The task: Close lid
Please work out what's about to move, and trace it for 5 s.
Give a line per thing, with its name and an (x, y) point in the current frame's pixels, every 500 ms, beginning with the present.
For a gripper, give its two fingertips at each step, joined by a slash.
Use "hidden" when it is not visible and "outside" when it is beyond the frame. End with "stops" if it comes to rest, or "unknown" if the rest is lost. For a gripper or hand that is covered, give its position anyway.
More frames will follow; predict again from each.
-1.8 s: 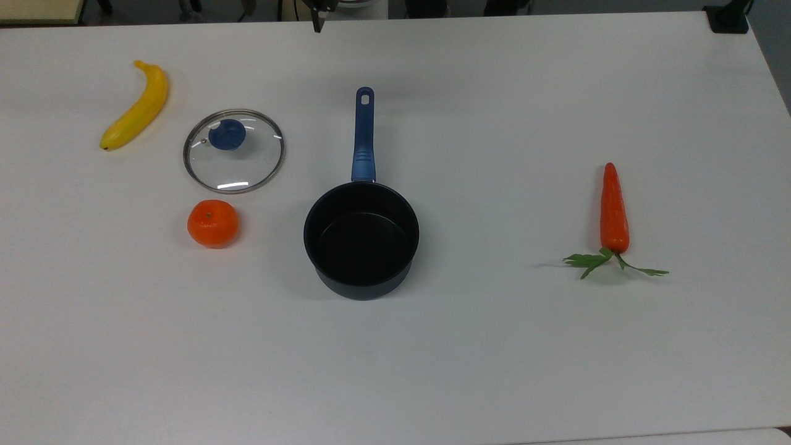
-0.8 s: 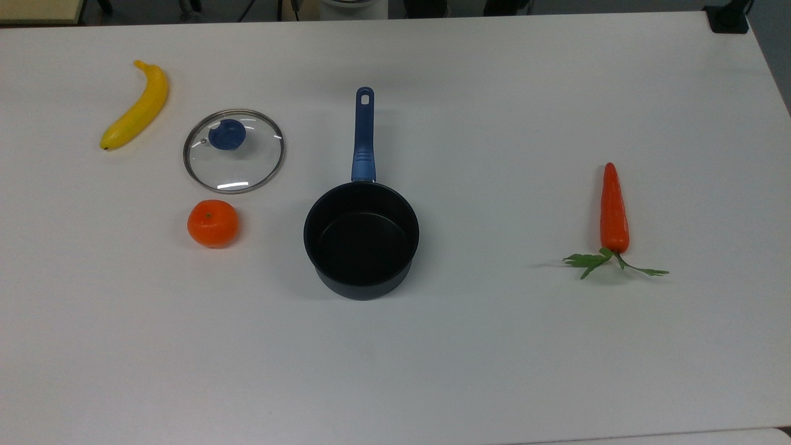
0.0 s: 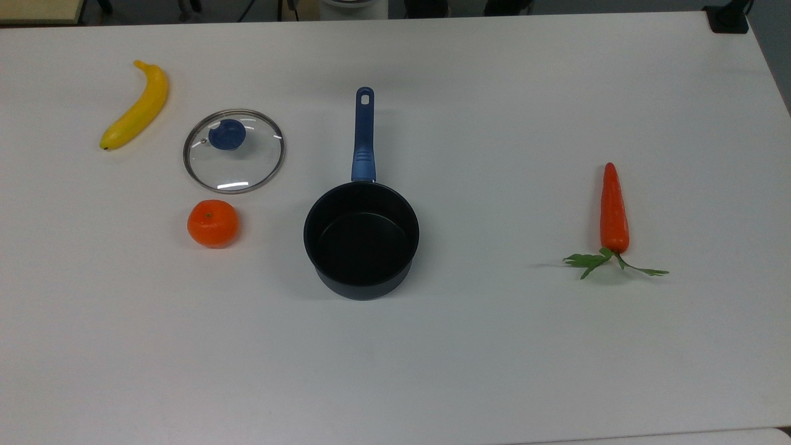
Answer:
gripper: outside/(291, 5) outside outside/(277, 1) (236, 59)/(295, 81) (239, 84)/(292, 111) (197, 76)/(236, 109) (197, 89)/(232, 120) (203, 105)/(238, 134) (213, 124)/(247, 151) (215, 125)/(248, 151) (221, 129)/(246, 148)

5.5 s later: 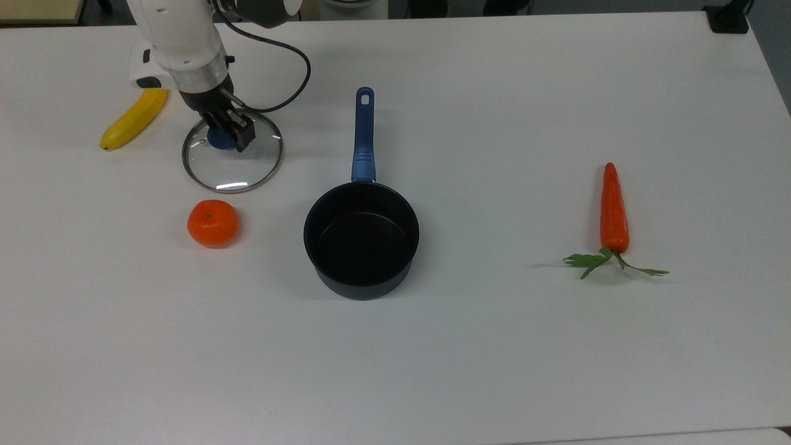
glass lid with blue knob: (232, 151) (219, 132) (225, 115) (310, 157) (362, 189) (364, 220) (358, 227) (360, 231) (361, 232) (362, 230) (361, 224)
gripper: (221, 129)/(244, 147) (207, 112)/(231, 130) (208, 92)/(235, 110) (296, 131)/(325, 152) (353, 162)/(383, 184) (353, 191)/(380, 215) (348, 197)/(372, 222) (350, 202)/(375, 227) stops

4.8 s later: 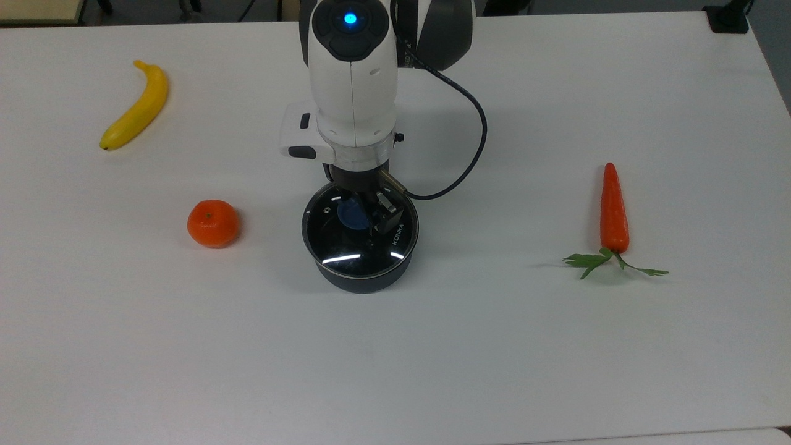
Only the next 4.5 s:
gripper: (351, 203)/(378, 231) (358, 199)/(380, 224) (351, 195)/(376, 226) (351, 201)/(373, 227) (351, 205)/(372, 232) (348, 205)/(374, 237) (337, 184)/(375, 222) (316, 101)/(373, 116) (278, 35)/(338, 42) (259, 28)/(319, 37)

